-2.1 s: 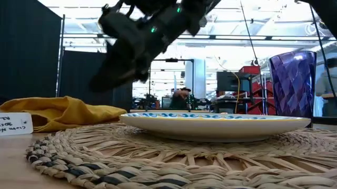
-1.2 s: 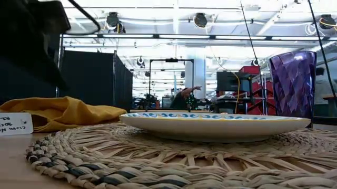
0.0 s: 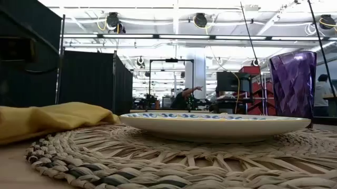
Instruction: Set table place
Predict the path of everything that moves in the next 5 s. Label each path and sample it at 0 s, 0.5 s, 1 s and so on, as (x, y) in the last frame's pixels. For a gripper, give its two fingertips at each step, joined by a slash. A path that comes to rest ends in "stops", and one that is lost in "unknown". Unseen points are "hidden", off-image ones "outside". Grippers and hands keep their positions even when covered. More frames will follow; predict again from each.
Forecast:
yellow cloth napkin: (54, 120) (52, 120) (50, 121) (48, 122) (40, 120) (37, 120) stops
left gripper: (0, 109)/(5, 108) outside outside (83, 118)/(88, 114) (66, 120)/(75, 117) outside outside outside outside outside outside

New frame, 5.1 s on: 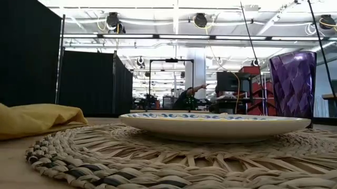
left gripper: outside (171, 39)/(175, 34) (189, 39)/(191, 33) (173, 33)/(175, 28) (157, 41)/(159, 36) (155, 39)/(156, 36) (153, 41)/(155, 37) stops
right gripper: outside outside (245, 30)/(247, 32) (250, 56)/(253, 58) (259, 95)/(262, 96) (270, 109)/(274, 110) (269, 116)/(274, 117) (271, 117)/(275, 118) (270, 118)/(274, 119) (256, 117)/(260, 118) (240, 115)/(244, 117)

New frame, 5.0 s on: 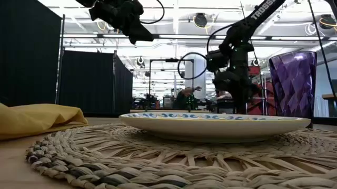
left gripper: (152, 41)/(153, 37) (150, 39)/(151, 35) (146, 36)/(147, 32) (146, 37)/(147, 33) (145, 34)/(146, 30) (144, 30)/(145, 26) (156, 34)/(159, 29) (187, 66)/(191, 61) (203, 74)/(206, 68) (213, 73)/(216, 67) (203, 84)/(206, 79)
right gripper: (240, 115)/(244, 117) (240, 118)/(243, 119) (200, 115)/(203, 116) (215, 117)/(219, 118) (203, 108)/(206, 108) (191, 99)/(193, 99) (209, 33)/(211, 35) (229, 16)/(231, 19) (236, 11)/(237, 16) (240, 7)/(240, 14) (241, 7)/(241, 14)

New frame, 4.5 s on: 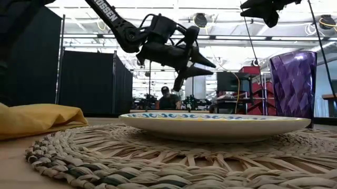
left gripper: (213, 73)/(216, 67) (203, 84)/(206, 79) (192, 95)/(197, 92) (185, 106)/(190, 103) (191, 112)/(195, 110) (190, 115)/(194, 114) (186, 116)/(192, 114) (183, 116)/(191, 114) (184, 117)/(191, 115) (181, 117)/(189, 115) (180, 117)/(186, 116)
right gripper: (240, 7)/(240, 14) (241, 7)/(241, 14) (242, 6)/(242, 15) (244, 8)/(243, 16) (249, 14)/(247, 22) (251, 14)/(249, 22) stops

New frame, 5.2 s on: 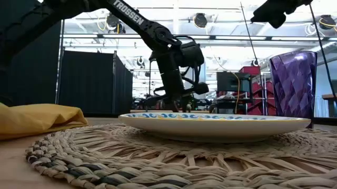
gold fork with green handle: hidden hidden (192, 76) (146, 35) (82, 40) (44, 57) (42, 92) (37, 121) (36, 121) (36, 114) (33, 108)
round woven placemat: (189, 156) (179, 158) stops
left gripper: (181, 118)/(185, 116) (188, 112)/(190, 111) (192, 81)/(194, 79) (143, 36)/(146, 35) (81, 42)/(85, 40) (46, 61)/(51, 59) (52, 96)/(57, 95) (42, 123)/(48, 121) (39, 124)/(45, 121) (37, 118)/(43, 115) (22, 113)/(29, 110)
right gripper: (253, 13)/(250, 20) (253, 13)/(250, 20) (254, 14)/(251, 21) (260, 15)/(257, 22) (257, 9)/(254, 16) (254, 4)/(252, 11) (253, 0)/(250, 8) (255, 4)/(253, 13) stops

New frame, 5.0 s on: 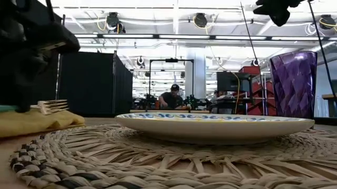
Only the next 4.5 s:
gold fork with green handle: (33, 108) (35, 120) (35, 120) (35, 120) (36, 119) (45, 108) (51, 98) (44, 91) (43, 107) (42, 116)
left gripper: (22, 113)/(29, 110) (17, 113)/(29, 110) (29, 106)/(42, 104) (31, 111)/(43, 108) (35, 120)/(46, 117) (48, 111)/(57, 108) (56, 102)/(62, 100) (40, 94)/(46, 92) (36, 113)/(43, 111) (39, 121)/(46, 119)

